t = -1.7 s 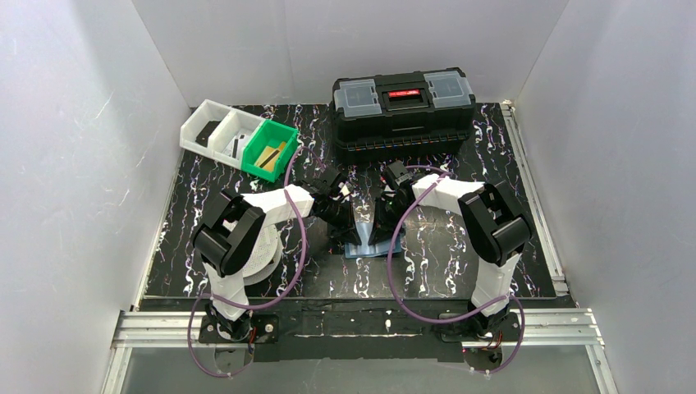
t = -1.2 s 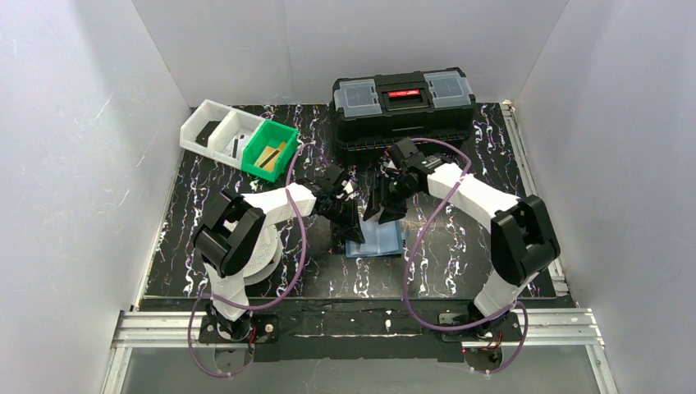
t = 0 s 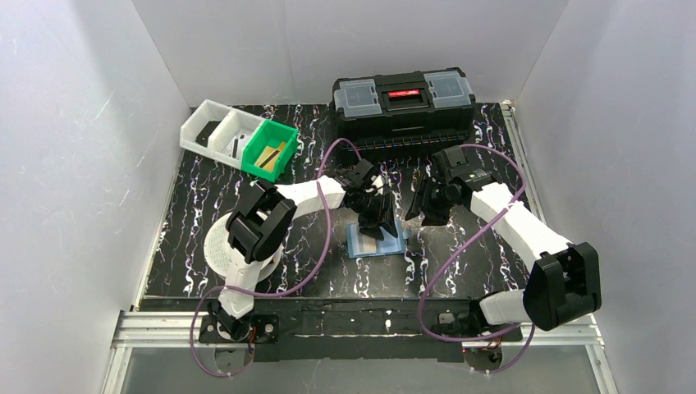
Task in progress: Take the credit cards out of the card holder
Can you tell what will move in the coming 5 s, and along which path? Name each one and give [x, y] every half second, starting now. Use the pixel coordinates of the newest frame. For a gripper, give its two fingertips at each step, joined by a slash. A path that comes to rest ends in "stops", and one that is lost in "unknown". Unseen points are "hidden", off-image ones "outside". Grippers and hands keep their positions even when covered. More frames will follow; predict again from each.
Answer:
orange card with black stripe: [367, 239] [367, 239] [367, 239] [368, 238] [371, 238] stops
robot's left gripper: [384, 238]/[397, 236] [381, 233]/[392, 232] [352, 228]/[358, 227] [355, 233]/[356, 233] [357, 235]/[358, 235] [363, 234]/[364, 234] [363, 234]/[364, 234] [370, 235]/[371, 235] [374, 235]/[375, 235] stops
robot's right gripper: [407, 218]/[422, 223] [403, 220]/[416, 225] [382, 228]/[392, 231] [376, 231]/[382, 234] [373, 235]/[380, 238] [371, 234]/[378, 238] [374, 234]/[379, 239] [380, 228]/[387, 233] [384, 236]/[396, 240] [381, 236]/[393, 238] [388, 240]/[388, 240]

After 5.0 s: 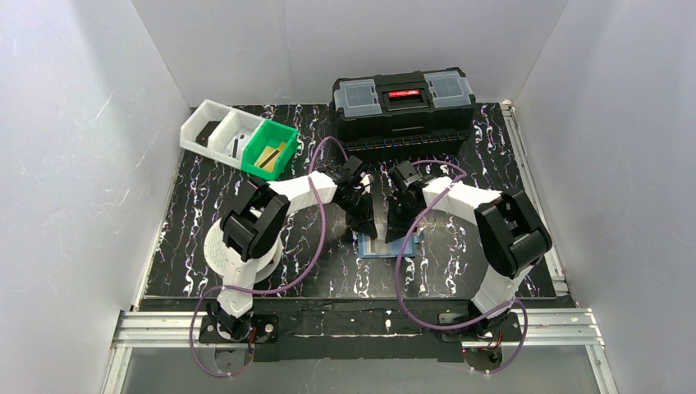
robot's right gripper: [388, 241]/[388, 241] [385, 241]/[385, 241] [385, 241]/[385, 241] [384, 241]/[384, 241] [384, 241]/[384, 241] [382, 235]/[389, 240] [385, 225]/[395, 232] [389, 231]/[398, 235] [390, 242]/[394, 242] stops

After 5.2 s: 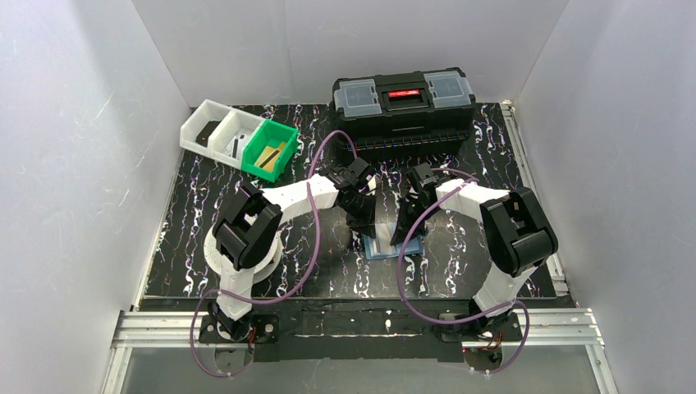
robot's left gripper: [374, 236]/[375, 236] [375, 239]/[376, 239] [373, 244]/[374, 244] [381, 244]/[382, 244] [385, 241]/[386, 241] [395, 238]/[396, 238] [404, 240]/[405, 240] [380, 224]/[381, 224] [370, 234]/[371, 234] stops
robot's right gripper: [392, 243]/[392, 243] [390, 243]/[390, 243] [390, 243]/[390, 243] [390, 243]/[390, 243] [386, 233]/[395, 238] [400, 216]/[414, 222] [407, 229]/[420, 235] [393, 233]/[403, 239] [386, 235]/[394, 240] [384, 236]/[391, 240] [384, 237]/[388, 241]

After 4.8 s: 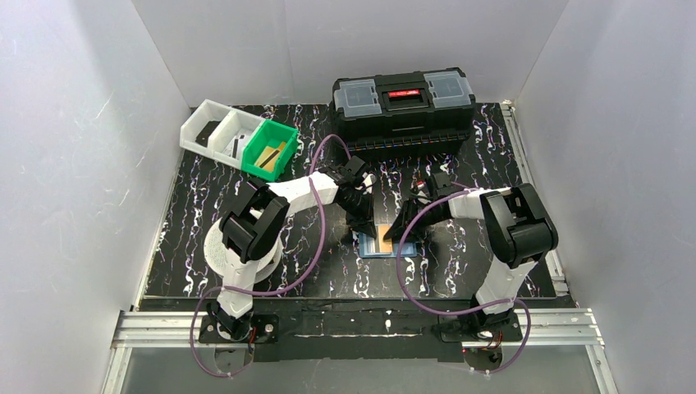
orange card with black stripe: [382, 238] [381, 238] [381, 238] [382, 238] [381, 238] [383, 238] [388, 239] [393, 239] [399, 239] [395, 225] [381, 203]
robot's left gripper: [375, 236]/[376, 236] [374, 236]/[375, 236] [370, 236]/[371, 236] [368, 236]/[369, 236] [368, 236]/[369, 236] [367, 236]/[368, 236] [367, 237]/[368, 237] [367, 237]/[368, 236] [364, 234]/[365, 234] [349, 209]/[365, 203] [362, 200]/[370, 189]
robot's right gripper: [384, 237]/[388, 241] [386, 239]/[386, 239] [387, 238]/[387, 238] [387, 237]/[389, 239] [388, 241]/[388, 241] [392, 241]/[392, 241] [397, 242]/[397, 242] [402, 241]/[402, 241] [405, 238]/[405, 238] [398, 217]/[398, 217] [382, 199]/[382, 199]

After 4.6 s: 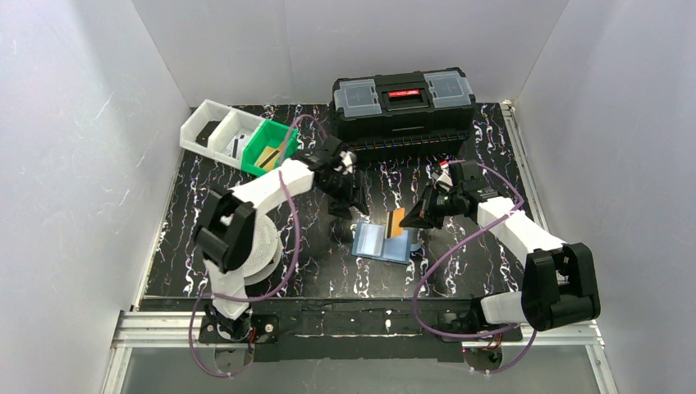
orange card with black stripe: [395, 223] [379, 200] [373, 198] [368, 197] [362, 196] hidden hidden hidden hidden [273, 153] hidden
robot's left gripper: [352, 217]/[368, 213] [360, 203]/[368, 192] [366, 195]/[370, 186] [353, 198]/[359, 189] [357, 192]/[361, 184] [360, 188]/[360, 187] [354, 194]/[355, 193] [298, 147]/[299, 146] [259, 142]/[260, 142] [257, 141]/[258, 142] [253, 143]/[270, 145]
robot's right gripper: [401, 223]/[401, 223] [385, 200]/[385, 200] [378, 197]/[378, 197] [379, 198]/[379, 198] [369, 195]/[369, 195] [367, 194]/[367, 194] [363, 184]/[376, 201] [386, 189]/[408, 202] [399, 198]/[423, 210] [401, 198]/[425, 211] [401, 203]/[426, 215]

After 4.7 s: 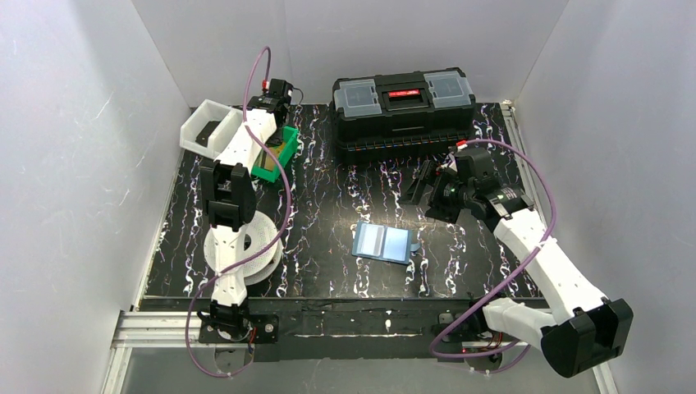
robot's left gripper: [255, 143]/[266, 145] [263, 153]/[283, 153] [282, 178]/[301, 173] [296, 202]/[315, 196] [301, 208]/[319, 202] [303, 210]/[321, 204] [315, 220]/[333, 215] [343, 229]/[353, 226] [359, 239]/[364, 237] [364, 240]/[367, 240] [367, 237]/[368, 236]
robot's right gripper: [401, 200]/[425, 212] [398, 209]/[424, 220] [381, 223]/[409, 231] [376, 231]/[400, 233] [373, 235]/[390, 236] [369, 237]/[383, 237] [378, 240]/[378, 240] [379, 240]/[379, 240] [379, 240]/[379, 240] [380, 240]/[380, 240] [374, 234]/[386, 238]

